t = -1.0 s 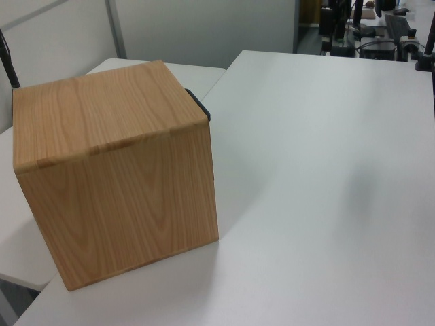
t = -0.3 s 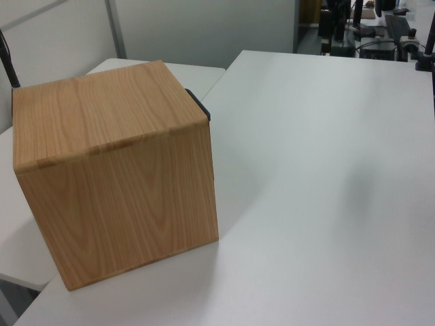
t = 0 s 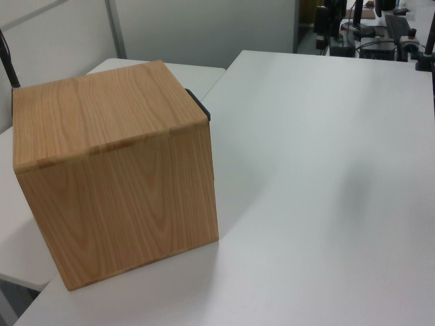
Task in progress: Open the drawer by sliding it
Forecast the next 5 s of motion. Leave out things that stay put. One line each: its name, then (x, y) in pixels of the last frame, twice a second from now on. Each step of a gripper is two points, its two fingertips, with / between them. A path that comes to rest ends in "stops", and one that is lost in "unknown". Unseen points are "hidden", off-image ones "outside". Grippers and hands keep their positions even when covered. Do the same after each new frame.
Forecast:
wooden drawer with black handle: (148, 134) (148, 134) (148, 134) (148, 134) (148, 134) (148, 134) (148, 134) (151, 134) (164, 131) (189, 124) (217, 117)
gripper: (332, 38)/(320, 50) (292, 62)/(271, 69) (247, 87)/(220, 81) (219, 109)/(194, 97) (207, 110)/(193, 102) (202, 109)/(193, 104) (197, 107)/(193, 105) (197, 107)/(193, 105) (211, 104)/(206, 102) (235, 98)/(230, 97) (261, 91)/(256, 90)

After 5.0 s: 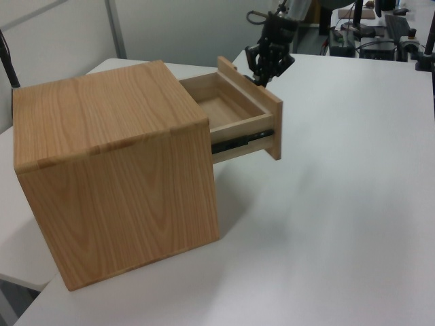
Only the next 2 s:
wooden drawer with black handle: (215, 117) (242, 111) (247, 109) stops
gripper: (259, 91)/(254, 91) (282, 83)/(276, 82) (309, 62)/(282, 62) (341, 34)/(322, 40) (343, 29)/(329, 41)

